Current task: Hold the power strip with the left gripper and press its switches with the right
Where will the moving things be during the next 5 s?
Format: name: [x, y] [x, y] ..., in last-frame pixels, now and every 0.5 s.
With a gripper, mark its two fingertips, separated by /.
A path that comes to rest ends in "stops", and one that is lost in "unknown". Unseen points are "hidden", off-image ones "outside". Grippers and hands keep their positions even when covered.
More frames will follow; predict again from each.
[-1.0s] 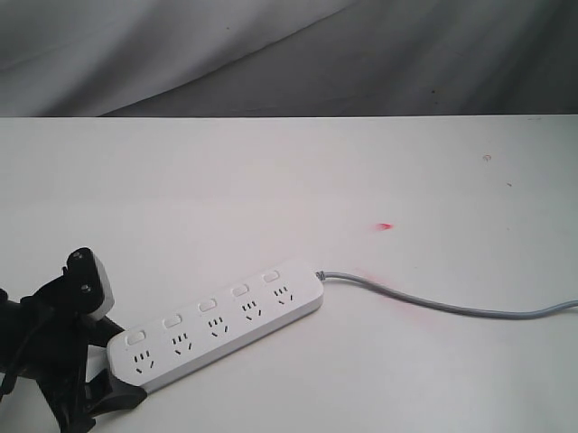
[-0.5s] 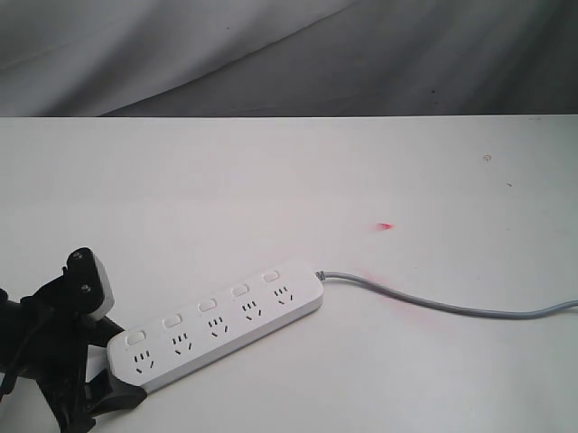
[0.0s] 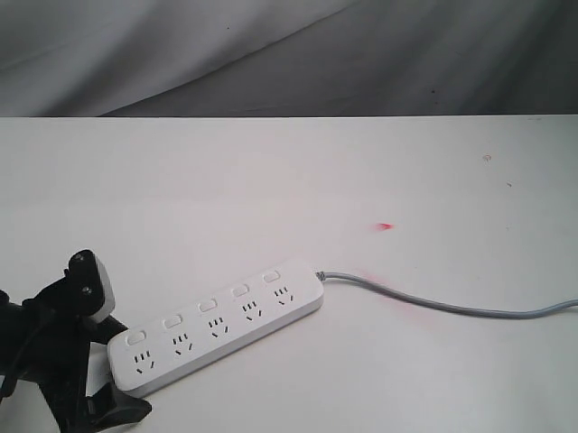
black two-finger gripper: [129, 330]/[152, 407] [97, 258]/[127, 348] [15, 175]/[77, 272] outside outside outside outside outside outside outside outside

